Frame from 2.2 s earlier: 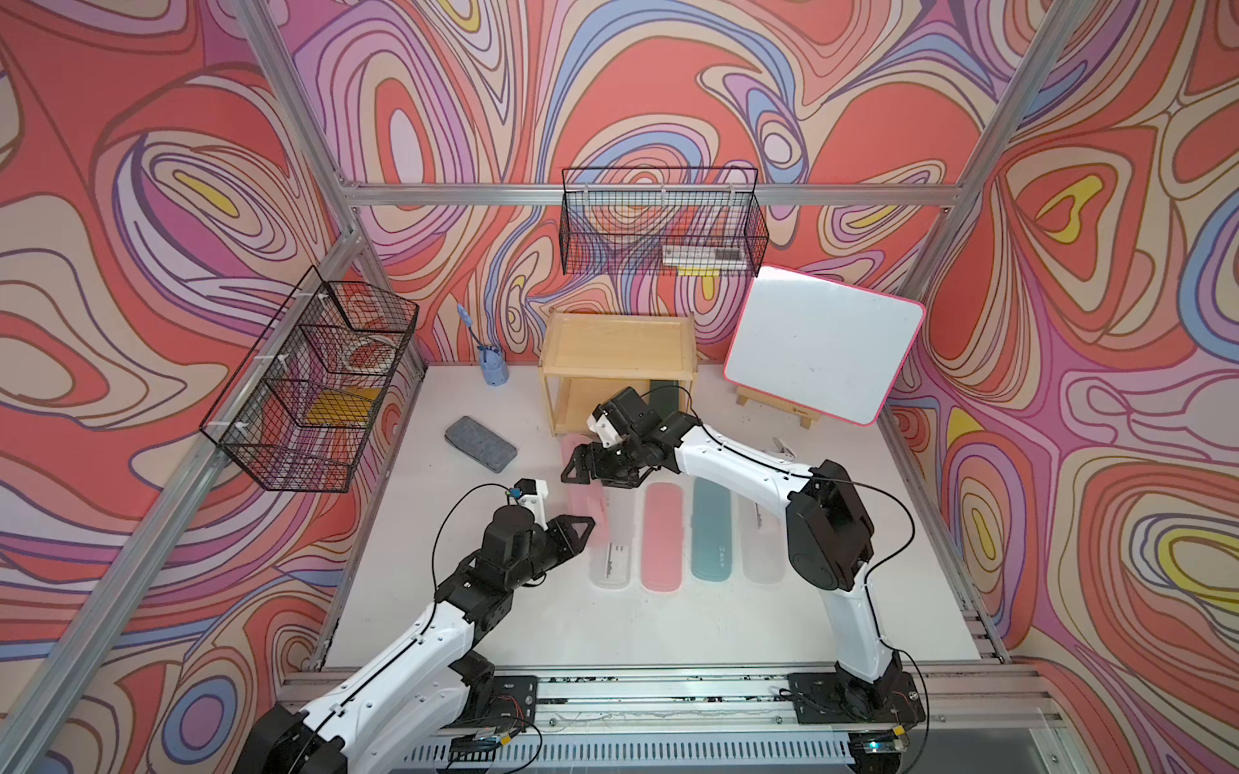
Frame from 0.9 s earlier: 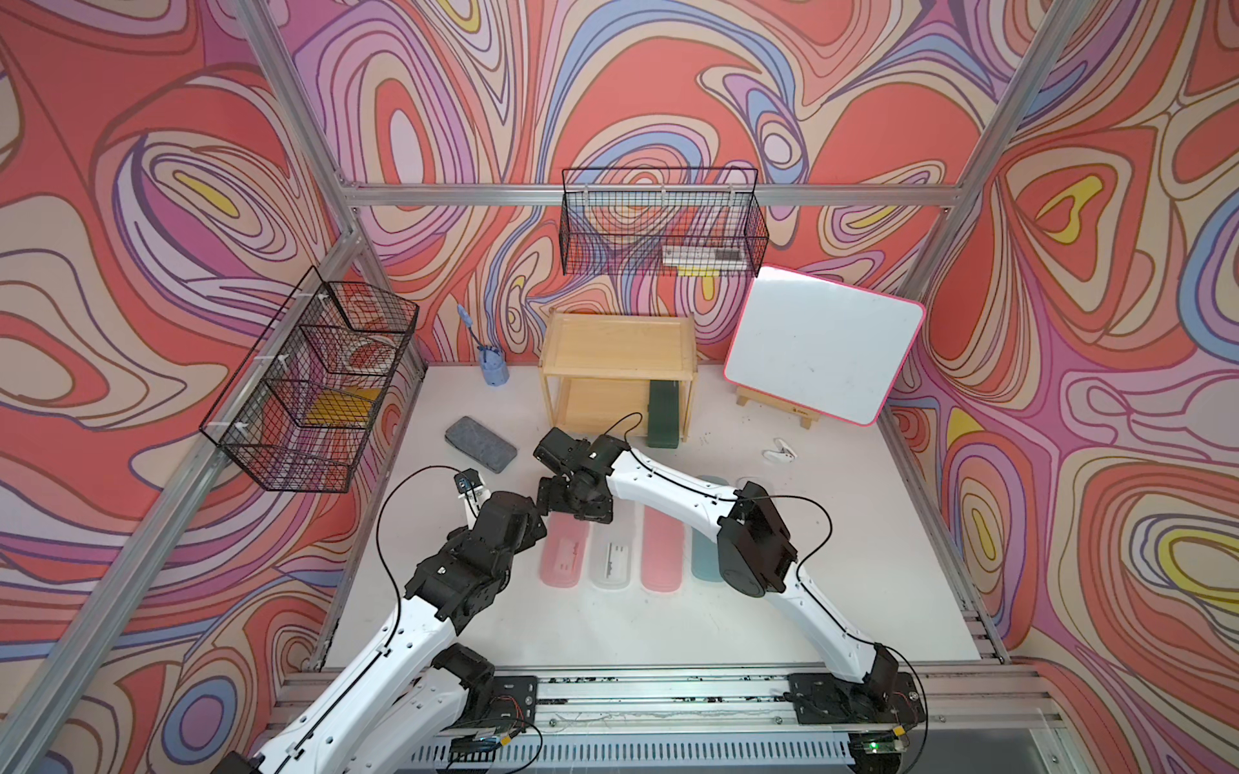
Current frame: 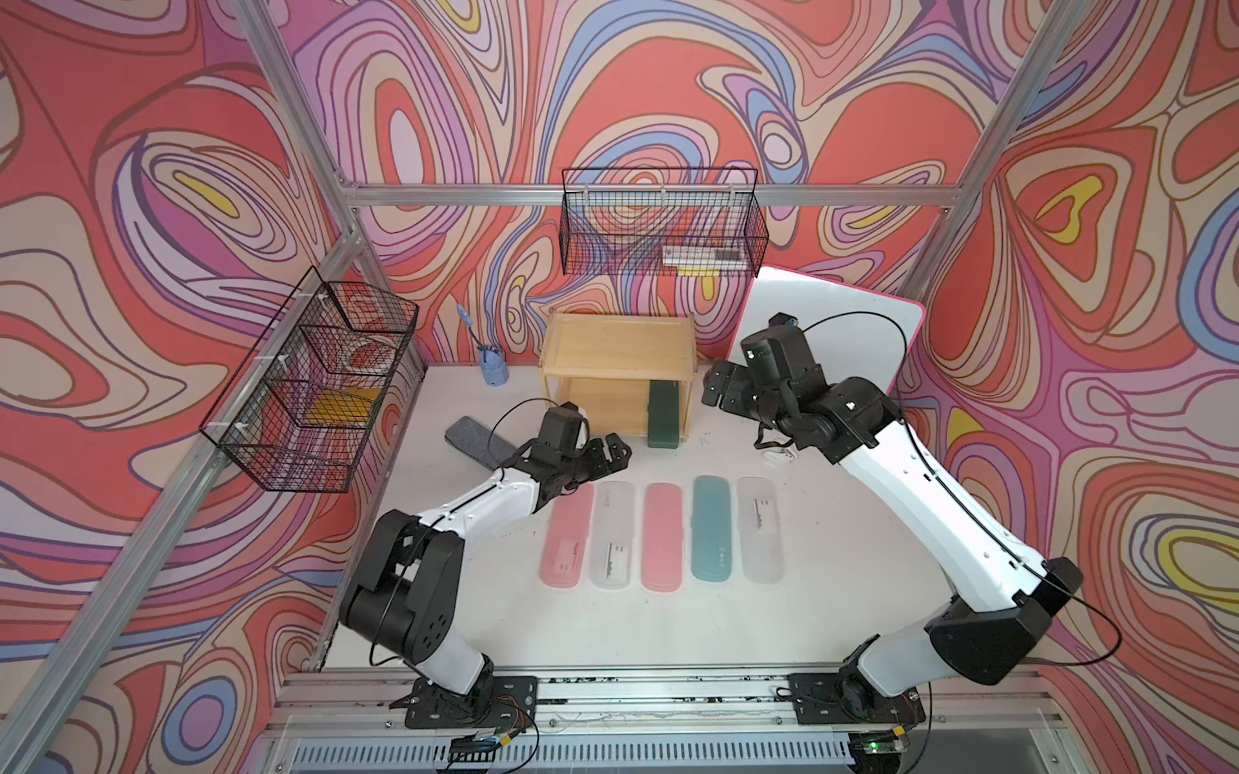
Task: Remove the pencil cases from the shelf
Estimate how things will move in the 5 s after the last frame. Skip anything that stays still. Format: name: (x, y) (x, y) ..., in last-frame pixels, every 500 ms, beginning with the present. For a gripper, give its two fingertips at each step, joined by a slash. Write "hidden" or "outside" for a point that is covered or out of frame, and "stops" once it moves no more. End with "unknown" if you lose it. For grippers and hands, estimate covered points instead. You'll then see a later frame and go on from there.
dark green pencil case: (664, 410) (664, 410) (664, 410) (664, 410) (664, 410) (664, 412) (627, 449) (619, 448) (595, 483) (517, 537) (502, 555)
robot's left gripper: (594, 466)/(631, 451) (646, 430)/(690, 436) (642, 431)/(685, 439) (642, 439)/(683, 446) (645, 435)/(681, 440) (647, 436)/(675, 439) (612, 474)/(643, 476) (605, 461)/(638, 463) (572, 512)/(607, 514) (501, 576)/(538, 572) (488, 595)/(531, 581)
robot's right gripper: (709, 378)/(763, 394) (753, 389)/(806, 407) (760, 393)/(812, 411) (756, 396)/(807, 413) (754, 398)/(804, 415) (752, 399)/(801, 416) (741, 403)/(788, 420) (731, 411)/(775, 429) (687, 422)/(716, 441) (685, 421)/(712, 437) (679, 432)/(706, 448)

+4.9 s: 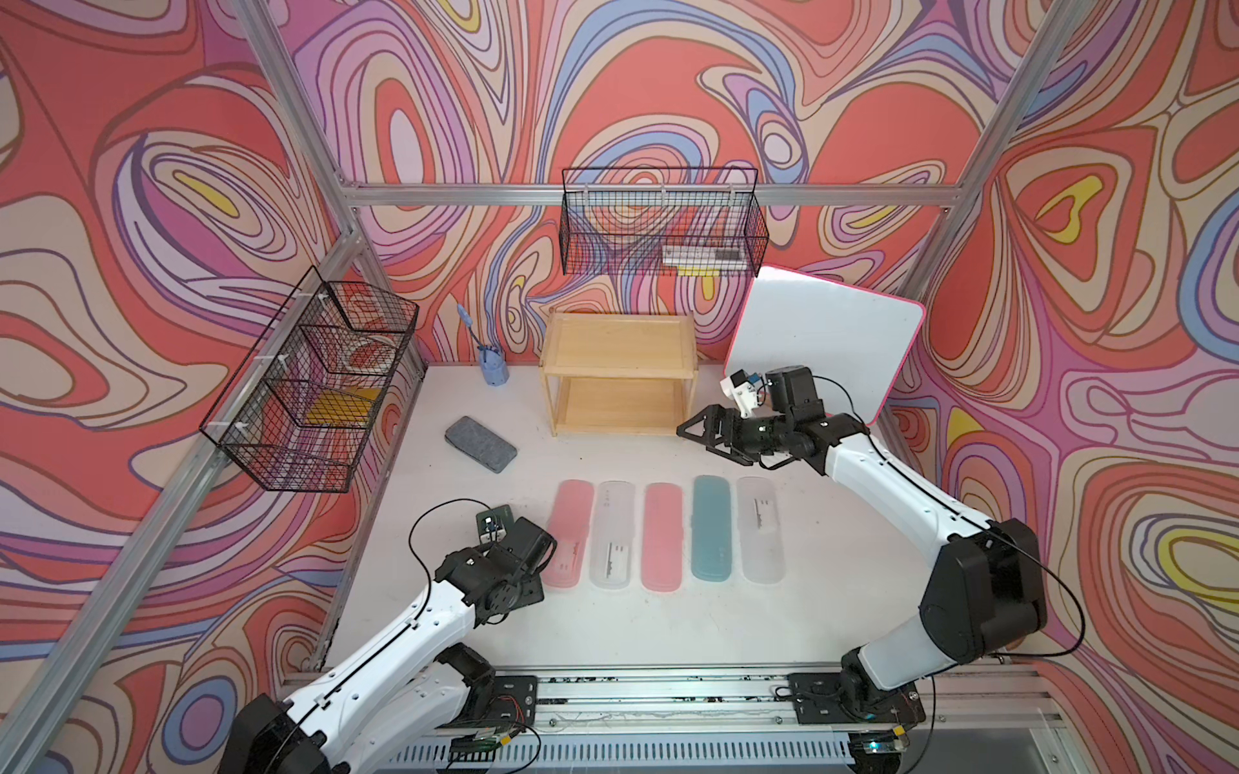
dark green pencil case: (503, 555) (500, 556) (502, 557) (504, 554) (507, 528) (509, 519) (511, 524) (514, 530) stops
robot's left gripper: (492, 595)/(528, 583) (474, 572)/(524, 551) (480, 559)/(527, 536) (489, 553)/(520, 540) (492, 537)/(525, 526) (488, 513)/(523, 515) (497, 519)/(533, 521) (488, 508)/(536, 509) (467, 471)/(515, 469) stops
robot's right gripper: (680, 431)/(707, 447) (675, 431)/(702, 446) (674, 433)/(702, 448) (674, 435)/(703, 449) (675, 435)/(704, 449) (674, 437)/(703, 452) (674, 436)/(703, 451) (676, 439)/(705, 452) (749, 400)/(794, 408) (770, 423)/(817, 427) (775, 455)/(822, 456)

